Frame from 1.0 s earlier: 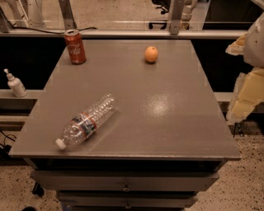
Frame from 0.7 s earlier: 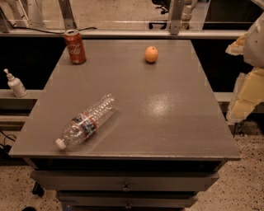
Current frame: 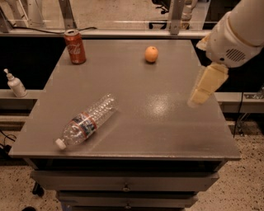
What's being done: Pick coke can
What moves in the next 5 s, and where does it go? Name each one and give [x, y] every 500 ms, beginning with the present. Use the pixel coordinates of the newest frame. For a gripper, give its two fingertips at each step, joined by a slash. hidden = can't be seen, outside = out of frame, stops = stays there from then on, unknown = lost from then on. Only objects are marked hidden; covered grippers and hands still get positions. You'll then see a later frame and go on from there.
robot gripper: [191, 105]/[197, 46] [162, 90]/[175, 41] [143, 83]/[160, 38] [130, 79]/[148, 36] [125, 78]/[146, 35] [108, 72]/[129, 33] [82, 61]/[104, 28] [66, 61]/[88, 31] [50, 61]/[72, 33] [57, 55]/[72, 35] [63, 49]/[71, 38]

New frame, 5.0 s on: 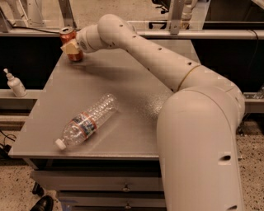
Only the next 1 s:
red Coke can: [71, 44] [76, 33] [79, 17]
robot gripper: [63, 49]/[71, 38] [66, 37]/[75, 27] [68, 20]/[77, 12]

